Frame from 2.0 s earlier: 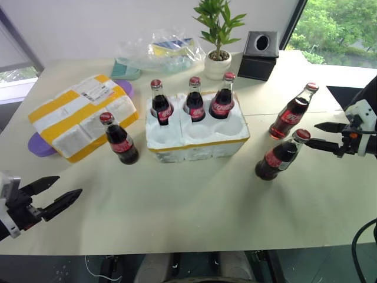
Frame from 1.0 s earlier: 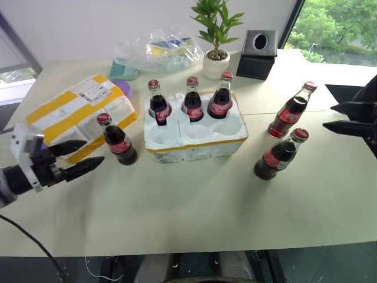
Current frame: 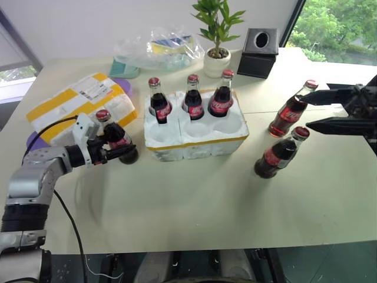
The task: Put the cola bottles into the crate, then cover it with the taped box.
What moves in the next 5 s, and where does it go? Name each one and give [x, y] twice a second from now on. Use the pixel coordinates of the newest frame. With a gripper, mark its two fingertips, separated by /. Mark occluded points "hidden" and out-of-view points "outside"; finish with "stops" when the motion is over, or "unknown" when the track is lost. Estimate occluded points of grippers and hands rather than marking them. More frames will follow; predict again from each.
glass cola bottle: [119, 140] [140, 105] [162, 98] [164, 114] [165, 123] stops
glass cola bottle: [280, 156] [280, 156] [280, 156] [280, 156] [281, 155] [285, 151] [285, 153] [283, 154] [282, 154] [286, 134] [236, 89]
left gripper: [122, 134]/[136, 146] [147, 108]/[160, 119] [167, 101]/[179, 116] [169, 114]/[179, 134] [167, 115]/[177, 139] [153, 107]/[160, 129] [146, 103]/[151, 124] [144, 117]/[149, 139] [145, 119]/[150, 141] [148, 126]/[153, 150] [149, 125]/[154, 149]
right gripper: [299, 98]/[305, 124] [292, 103]/[296, 128] [290, 106]/[290, 130] [287, 107]/[283, 129] [287, 105]/[280, 126] [294, 110]/[284, 126] [295, 118]/[282, 129] [294, 138]/[277, 147] [279, 152]/[263, 161] [276, 136]/[262, 144] [225, 96]/[211, 106]

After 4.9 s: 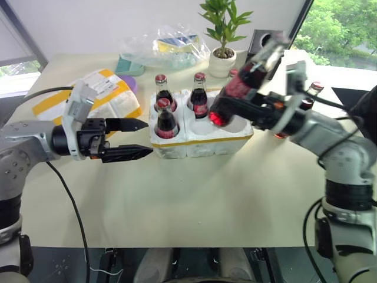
glass cola bottle: [243, 84] [204, 108] [200, 120] stops
glass cola bottle: [292, 114] [292, 114] [292, 114] [292, 114] [292, 114] [287, 80] [270, 68] [248, 96] [232, 118] stops
left gripper: [149, 125]/[154, 150] [148, 123]/[155, 148] [150, 121]/[157, 147] [151, 120]/[158, 145] [153, 118]/[159, 144] [151, 119]/[159, 144] [145, 118]/[154, 143] [129, 115]/[142, 139] [105, 111]/[123, 133] [69, 123]/[84, 141] [49, 130]/[58, 142]
right gripper: [232, 91]/[217, 101] [198, 113]/[187, 126] [207, 107]/[194, 124] [252, 106]/[235, 119] [296, 104]/[276, 113] [282, 73]/[266, 81] [262, 59]/[249, 68] [253, 74]/[241, 86] [255, 78]/[247, 93] [261, 75]/[255, 93] [268, 73]/[264, 93]

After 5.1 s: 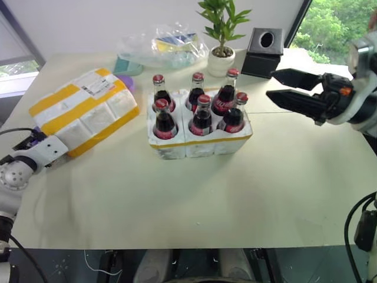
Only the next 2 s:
white foam box with yellow tape: [84, 113] [94, 66] [122, 24] [158, 58] [194, 92]
left gripper: [51, 131]/[57, 140] [44, 80]/[49, 87] [51, 32]/[56, 43] [80, 59]/[87, 79] [109, 86]/[118, 115]
right gripper: [270, 73]/[266, 93] [285, 84]/[277, 101] [296, 94]/[286, 110] [299, 98]/[287, 111] [301, 101]/[288, 112]

